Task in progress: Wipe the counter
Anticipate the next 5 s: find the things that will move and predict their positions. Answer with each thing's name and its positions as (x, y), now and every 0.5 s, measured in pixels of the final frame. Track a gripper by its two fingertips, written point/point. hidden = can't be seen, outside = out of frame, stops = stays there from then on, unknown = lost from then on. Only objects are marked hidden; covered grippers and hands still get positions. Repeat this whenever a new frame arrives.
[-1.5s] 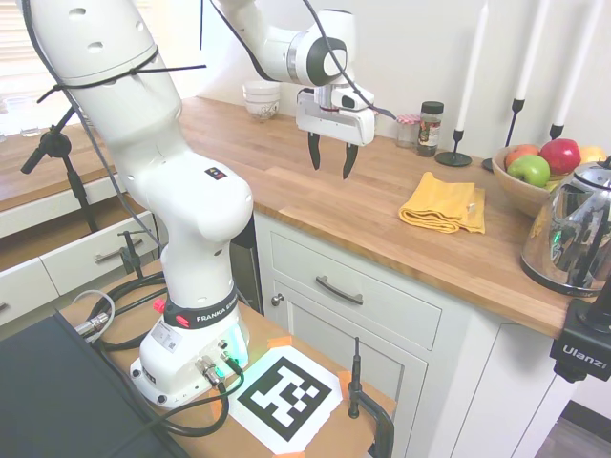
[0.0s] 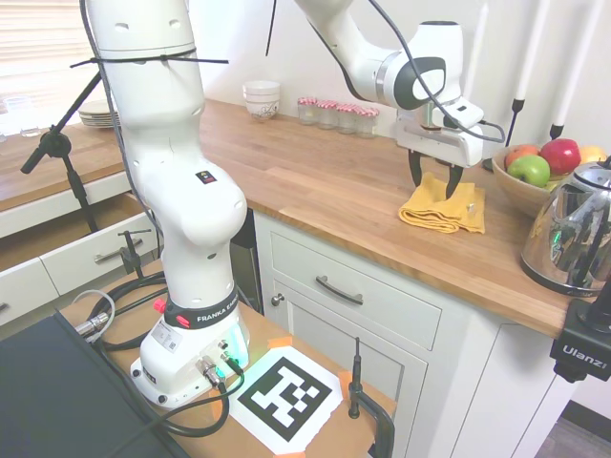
folded yellow cloth: (444, 205) (444, 205) (444, 205) (444, 204) (443, 203) (443, 203) (429, 194) (385, 179) (355, 170) (341, 168) (327, 166)
gripper: (449, 193)/(421, 182) (463, 204)/(435, 192) (461, 212)/(434, 199) (458, 212)/(433, 199) (452, 209)/(437, 201) (445, 205)/(443, 204) (436, 200)/(435, 199) (386, 179)/(385, 178) (338, 166)/(337, 166) (308, 163)/(307, 163) (332, 166)/(331, 166)

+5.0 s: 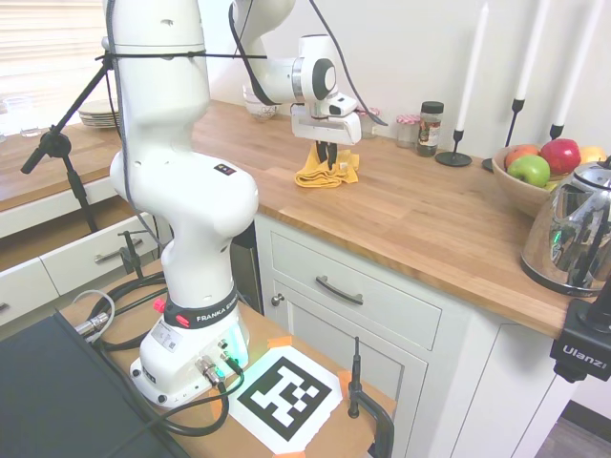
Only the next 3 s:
folded yellow cloth: (327, 166) (375, 178) (419, 196) (437, 206) (440, 208) stops
gripper: (332, 166)/(331, 166) (376, 178)/(375, 178) (426, 201)/(425, 201) (442, 211)/(441, 210) (443, 212)/(442, 211) (450, 215)/(440, 210) (459, 213)/(438, 200)

